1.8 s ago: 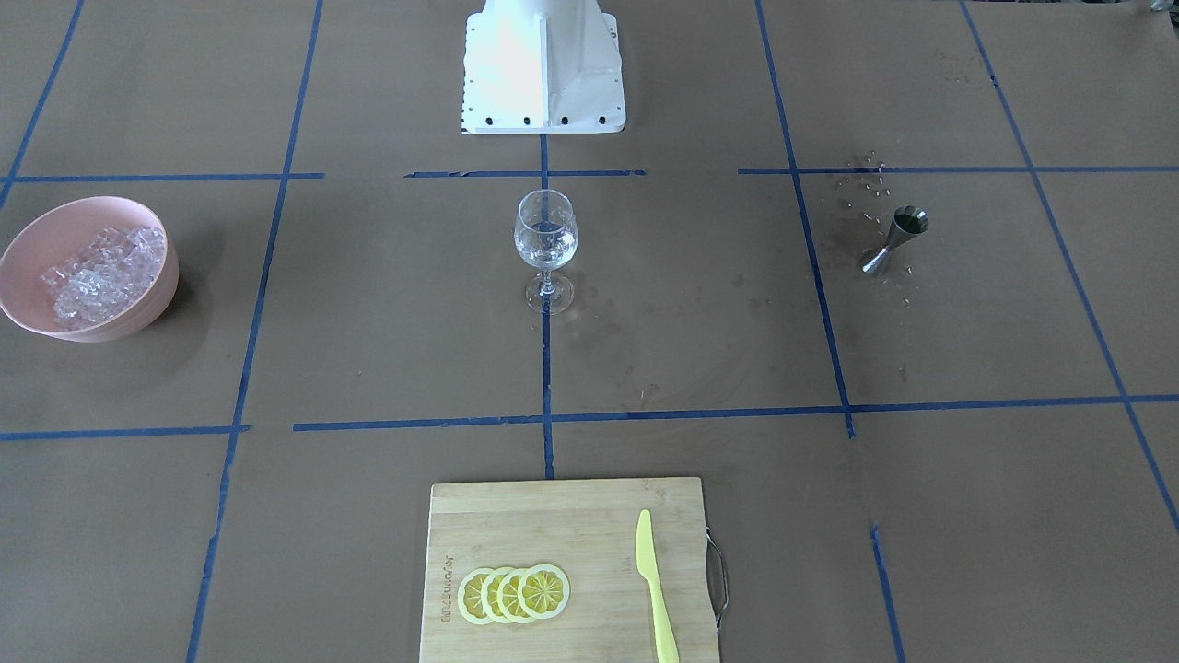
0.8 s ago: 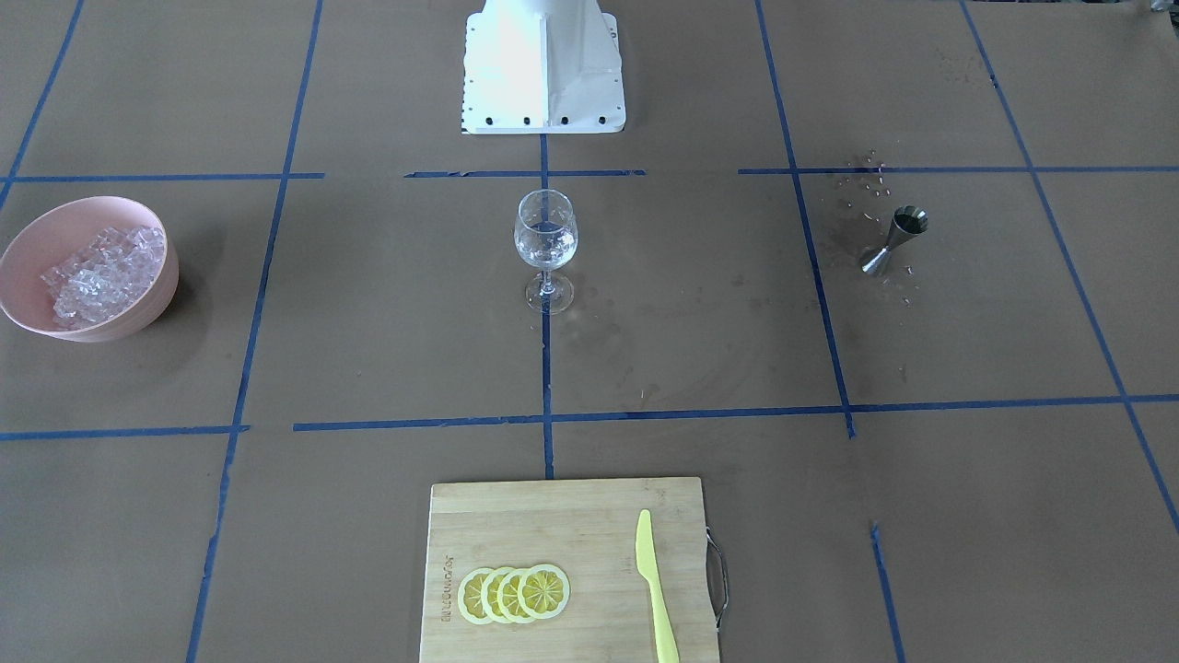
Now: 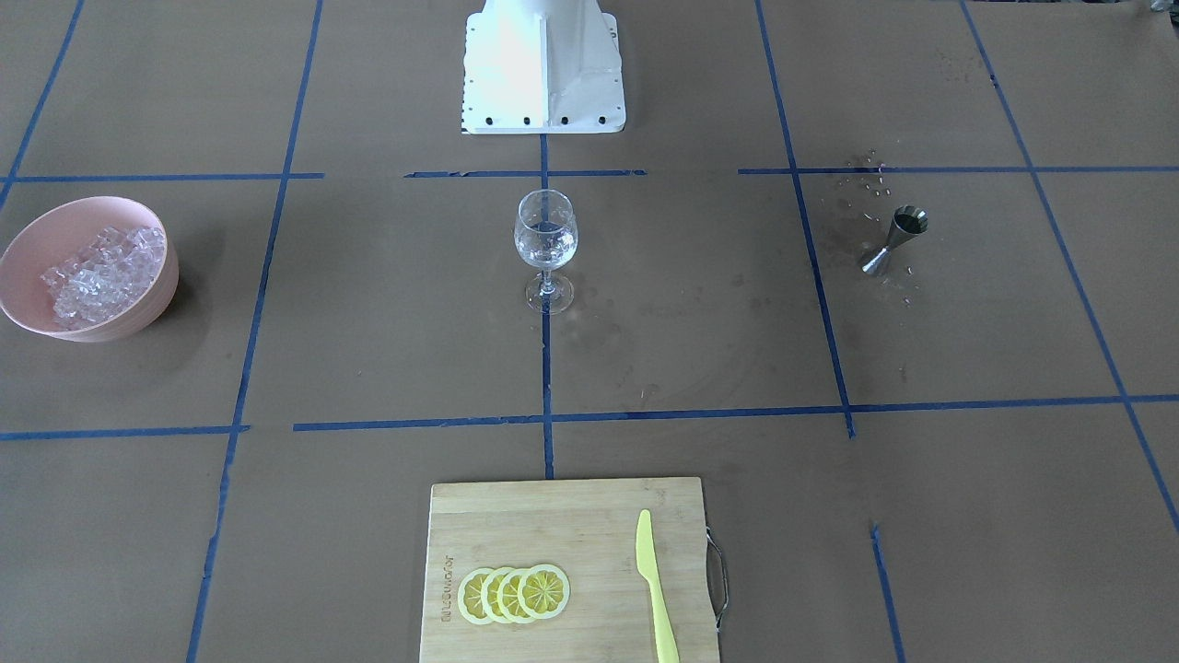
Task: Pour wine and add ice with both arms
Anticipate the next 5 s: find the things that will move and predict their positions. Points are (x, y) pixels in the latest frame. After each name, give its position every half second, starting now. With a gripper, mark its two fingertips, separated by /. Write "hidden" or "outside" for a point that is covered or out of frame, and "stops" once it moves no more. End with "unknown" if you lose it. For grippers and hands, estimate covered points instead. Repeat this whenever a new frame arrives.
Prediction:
robot's left gripper: outside outside/(1174, 235) (1146, 253)/(1072, 231) (1076, 223)/(1011, 201) (1013, 224)/(957, 204) (965, 221)/(908, 199) (939, 219)/(884, 201) (937, 218)/(880, 203) (926, 232)/(869, 221) (923, 242)/(866, 233) (918, 250)/(869, 243)

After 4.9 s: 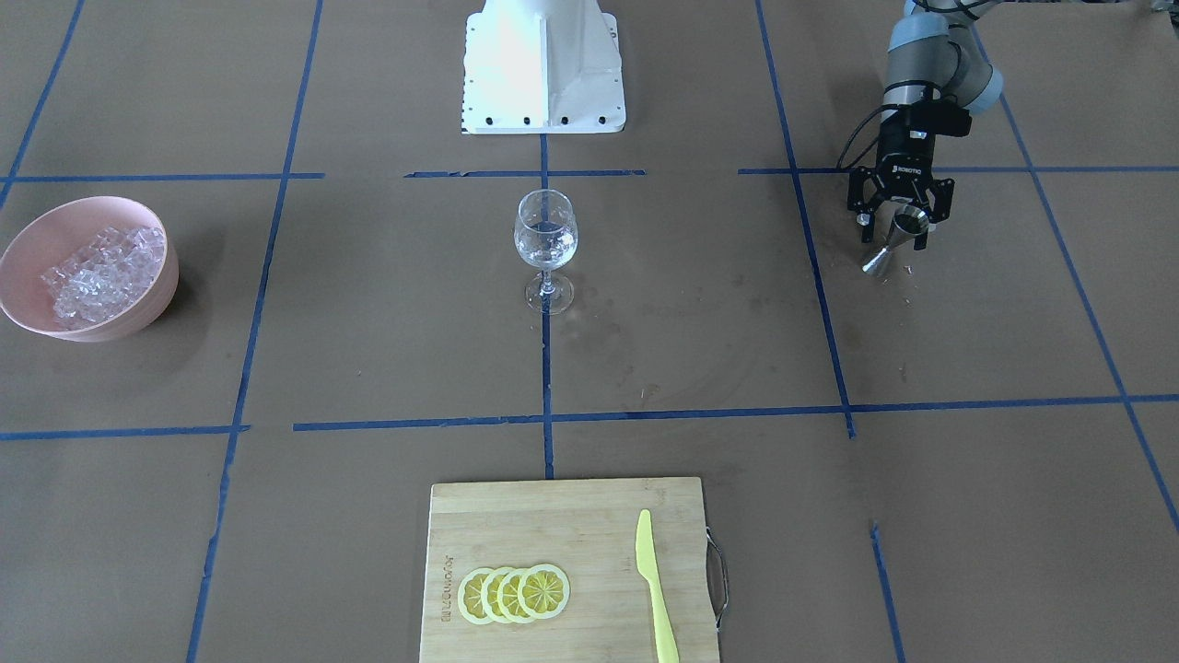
steel jigger: (897, 238) (900, 239) (902, 239) (901, 239) (896, 232) (845, 222) (750, 211) (684, 205) (646, 203) (609, 201) (602, 210)
robot's left gripper: (918, 249)/(868, 242) (917, 254)/(874, 249) (899, 256)/(885, 254) (897, 255)/(884, 253) (902, 251)/(888, 249) (853, 236)/(838, 233) (757, 229)/(740, 226) (675, 225)/(659, 223) (644, 220)/(628, 220) (626, 220)/(611, 222) (615, 223)/(603, 226)

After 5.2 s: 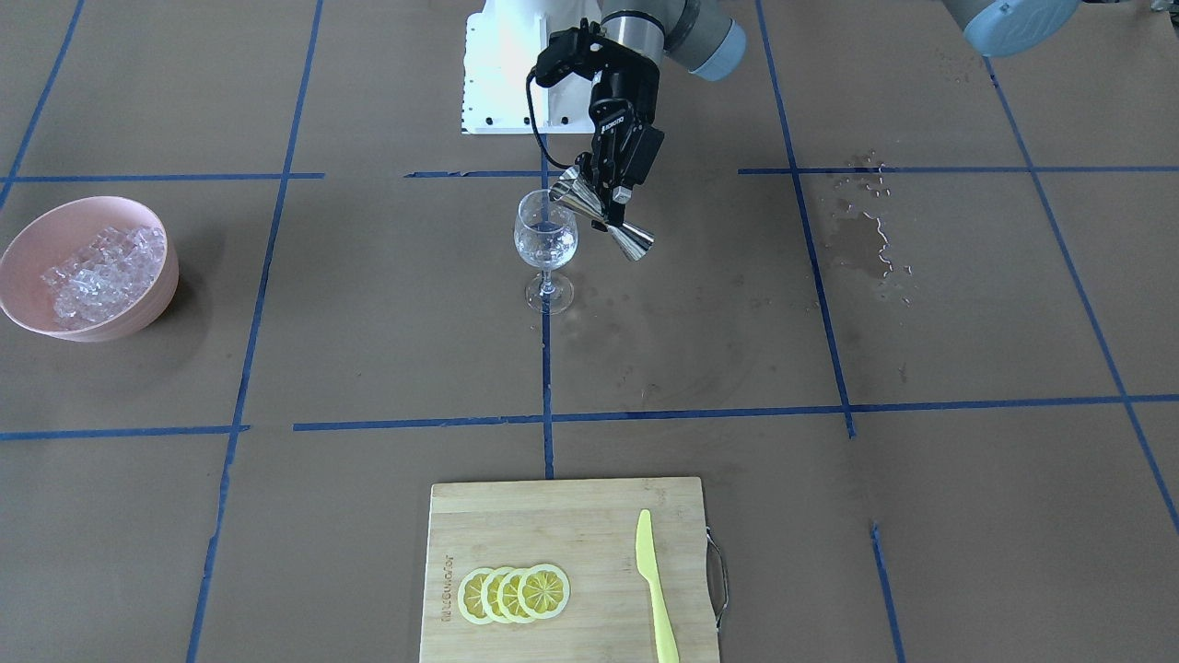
steel jigger: (599, 214) (600, 223) (599, 222) (599, 219) (602, 214) (610, 204) (647, 198) (745, 202) (865, 212) (912, 219) (939, 225)
robot's left gripper: (613, 226)/(603, 230) (612, 234)/(606, 238) (609, 234)/(607, 239) (607, 233)/(607, 238) (607, 228)/(607, 233) (609, 209)/(607, 215) (648, 211)/(638, 215) (760, 220)/(742, 220) (866, 234)/(850, 231) (919, 234)/(905, 230) (937, 243)/(923, 239)

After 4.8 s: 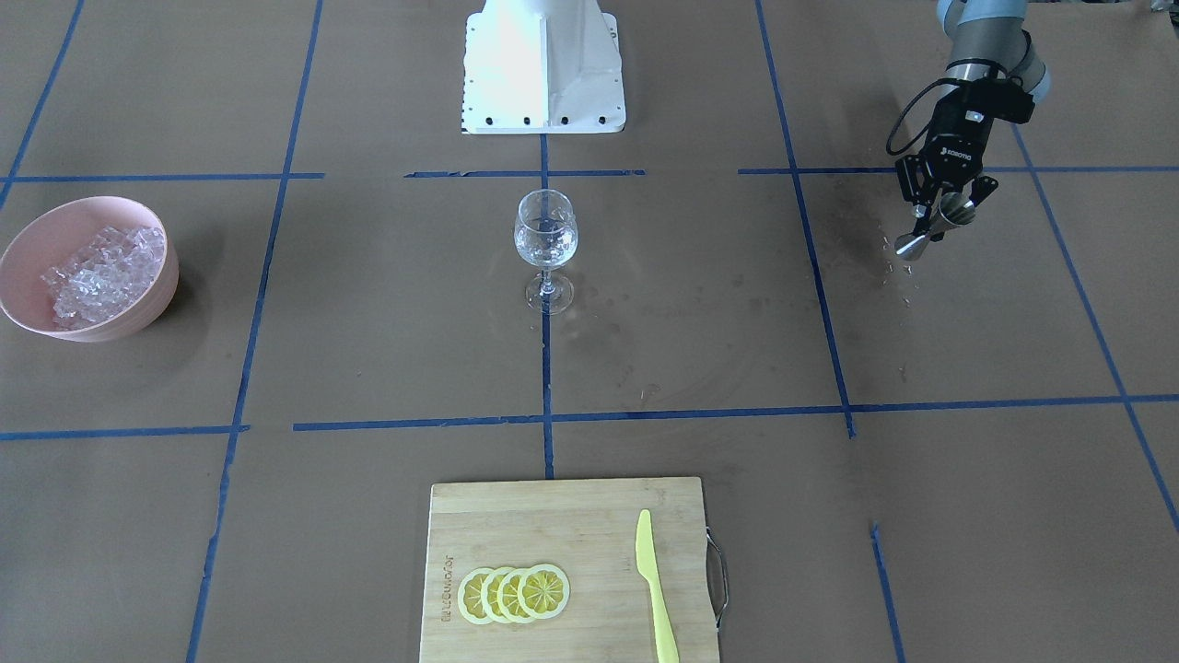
robot's left gripper: (933, 239)/(919, 235) (938, 245)/(924, 242) (932, 247)/(918, 244) (927, 248)/(914, 244) (926, 248)/(912, 244) (933, 249)/(906, 241) (943, 246)/(894, 231) (929, 229)/(882, 211) (946, 215)/(899, 197) (1017, 191)/(967, 174) (1084, 203)/(1029, 182)

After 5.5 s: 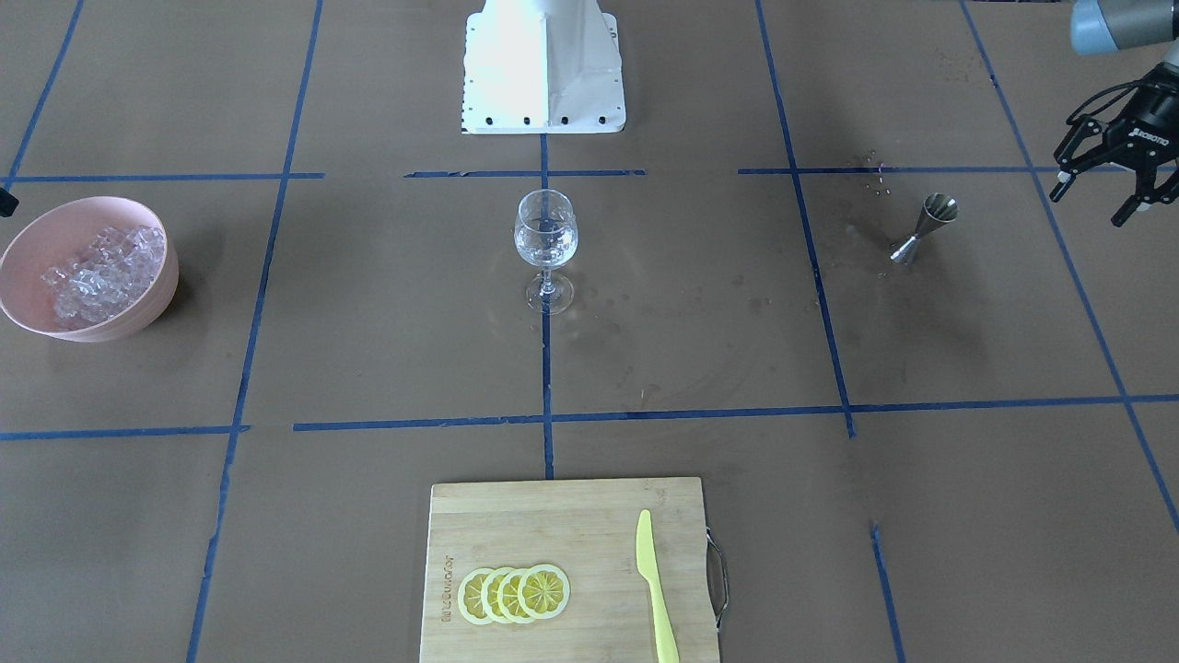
clear ice cube: (96, 280) (96, 280) (96, 280) (96, 280) (96, 280) (96, 280) (223, 246) (360, 210) (458, 186) (494, 182) (531, 177)
robot's left gripper: (1128, 235)/(1066, 212) (1142, 239)/(1075, 218) (1141, 235)/(1075, 216) (1140, 235)/(1075, 216) (1139, 233)/(1074, 214) (1140, 231)/(1075, 211) (1140, 228)/(1075, 206) (1140, 226)/(1075, 203) (1142, 227)/(1077, 204) (1162, 231)/(1093, 211) (1164, 230)/(1094, 209)
robot's right gripper: (35, 208)/outside (73, 216)/(1, 215) (109, 259)/(40, 249) (130, 279)/(66, 268) (113, 285)/(81, 279) (108, 280)/(92, 278) (163, 251)/(147, 250) (377, 215)/(363, 214) (525, 169)/(510, 167) (547, 167)/(532, 165) (554, 178)/(539, 177)

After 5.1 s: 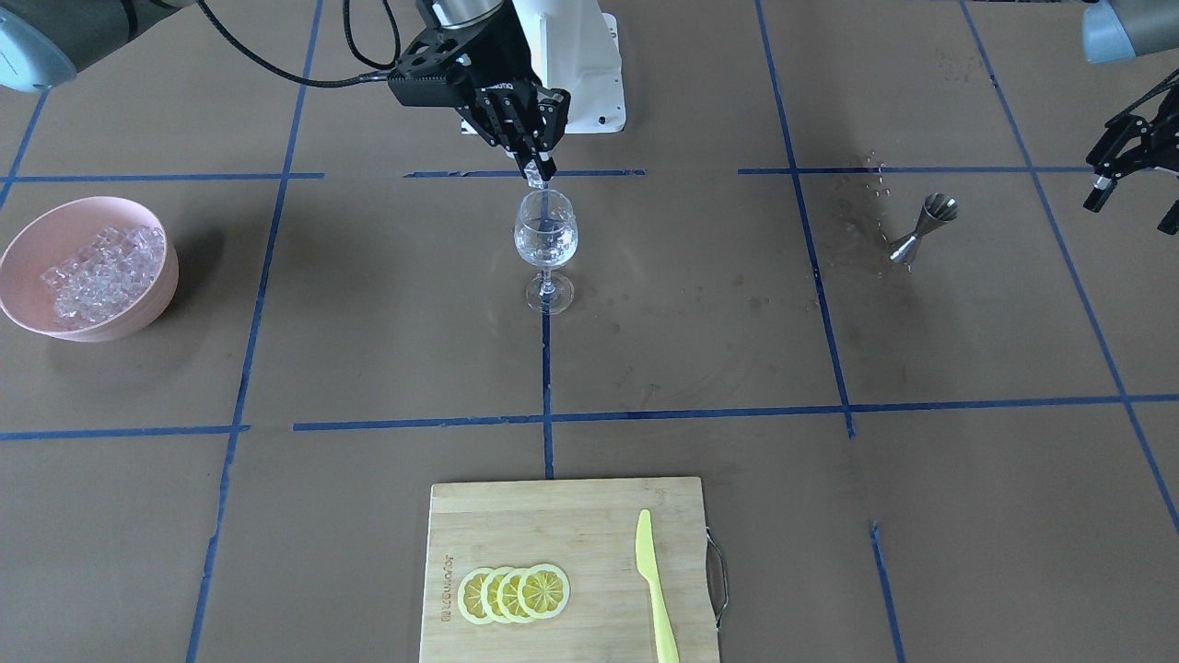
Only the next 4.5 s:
clear ice cube: (536, 177) (540, 201) (543, 226) (545, 239) stops
robot's left gripper: (1164, 228)/(1094, 208) (1165, 221)/(1096, 200) (1170, 223)/(1100, 203) (1176, 236)/(1103, 218) outside/(1108, 236) (1163, 249)/(1095, 224) (1152, 235)/(1089, 210) outside/(1118, 213) outside outside
robot's right gripper: (557, 180)/(541, 179) (572, 187)/(536, 183) (500, 187)/(438, 179) (307, 229)/(238, 219) (81, 280)/outside outside outside outside outside outside

